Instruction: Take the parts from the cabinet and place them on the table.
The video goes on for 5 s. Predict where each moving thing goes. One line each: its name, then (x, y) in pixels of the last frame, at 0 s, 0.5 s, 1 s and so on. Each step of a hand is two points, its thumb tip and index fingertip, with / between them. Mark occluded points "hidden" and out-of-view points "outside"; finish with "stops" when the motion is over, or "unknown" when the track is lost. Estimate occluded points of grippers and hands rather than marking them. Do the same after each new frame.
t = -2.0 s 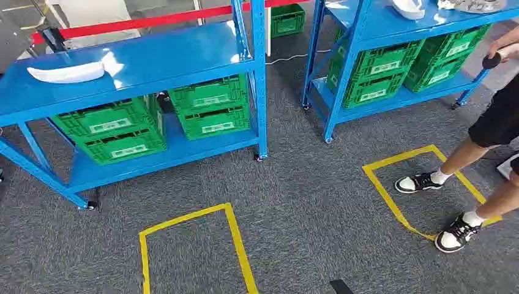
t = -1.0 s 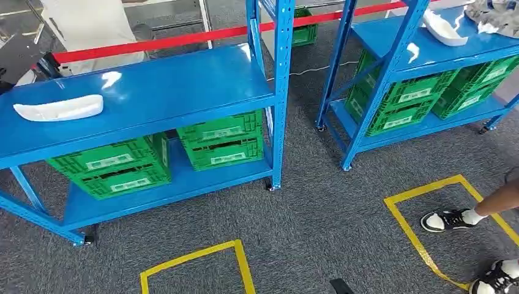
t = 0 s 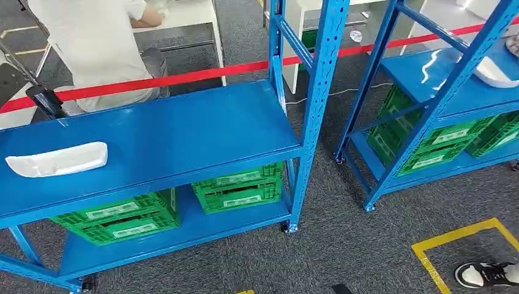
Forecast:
white curved plastic shell: (58, 160) (60, 161) (60, 161) (60, 161) (59, 161) (58, 161) (58, 161) (56, 168) (52, 177) (62, 173) (88, 164)
left robot hand: outside outside (78, 142)/(55, 99) (95, 163)/(89, 117) (92, 176)/(90, 131) (84, 187)/(82, 144) (97, 189)/(96, 149) (90, 182)/(96, 162) (88, 180)/(97, 162) (79, 178)/(90, 160) (58, 172)/(70, 155)

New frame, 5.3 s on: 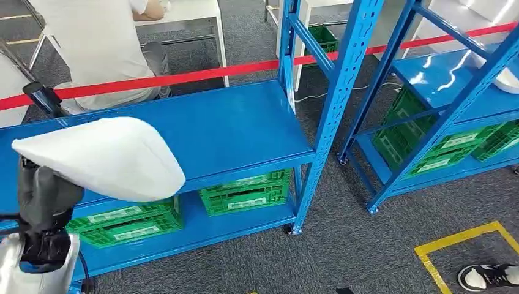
white curved plastic shell: (104, 158) (111, 181) (120, 204) (128, 219) (131, 220) (134, 220) (119, 225) (116, 230) (123, 228) (117, 220) (108, 215)
left robot hand: (45, 169)/(58, 153) (48, 182)/(66, 172) (53, 197)/(75, 191) (62, 211)/(84, 206) (66, 210)/(87, 206) (69, 210)/(90, 206) (54, 216)/(76, 211) (51, 222)/(72, 217) (59, 223)/(80, 216) (50, 221)/(72, 212) (40, 219)/(62, 208)

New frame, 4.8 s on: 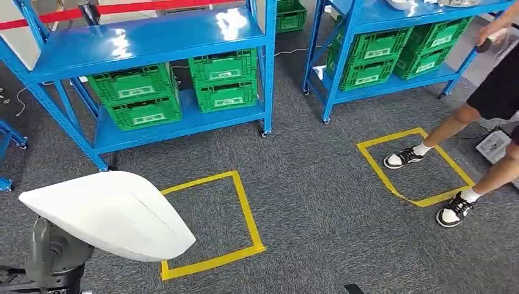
white curved plastic shell: (110, 215) (105, 214) (101, 204) (91, 214) (85, 217) (78, 220) (75, 216) (69, 208) (69, 205) (76, 209) (63, 212)
left robot hand: (41, 219)/(64, 209) (38, 218)/(60, 207) (32, 203)/(55, 195) (19, 218)/(44, 206) (11, 230)/(36, 214) (3, 243)/(28, 222) (0, 238)/(24, 219) (0, 230)/(18, 211) (1, 227)/(19, 208) (3, 229)/(25, 211) outside

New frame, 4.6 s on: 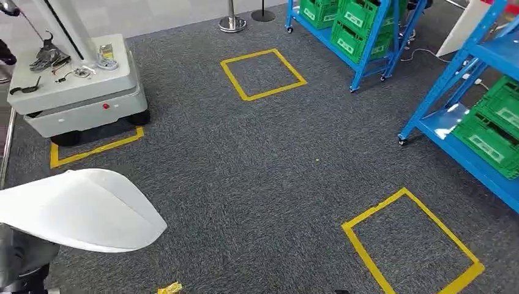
white curved plastic shell: (77, 210) (59, 212) (41, 215) (27, 208) (18, 185) (13, 174) (7, 179) (6, 174) (8, 166) (10, 164) (14, 166)

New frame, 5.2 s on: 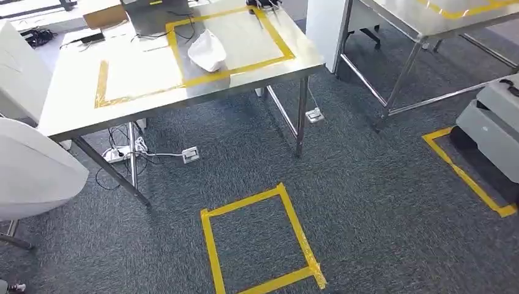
white curved plastic shell: (16, 168) (14, 175) (16, 179) (17, 171) (14, 152) (8, 126) (56, 124) (108, 154) (136, 167) (125, 160) (136, 149)
left robot hand: outside outside outside outside outside outside (93, 113)/(85, 94) (123, 150)/(118, 117) (129, 164)/(112, 119) (115, 175)/(72, 116) (59, 232)/(13, 234)

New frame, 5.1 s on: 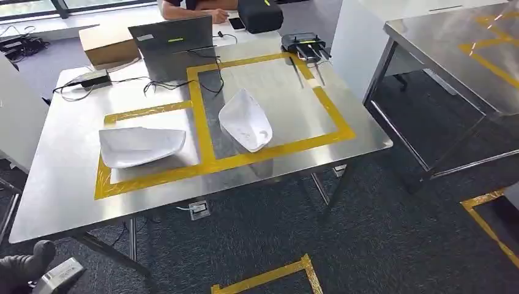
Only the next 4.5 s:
white curved plastic shell: (140, 147) (138, 128) (147, 108) (154, 87) (162, 75) (158, 65) (164, 51) (166, 40) (167, 31) (167, 24)
left robot hand: (46, 243)/(0, 262) (44, 251)/(0, 275) outside outside outside outside outside outside outside outside

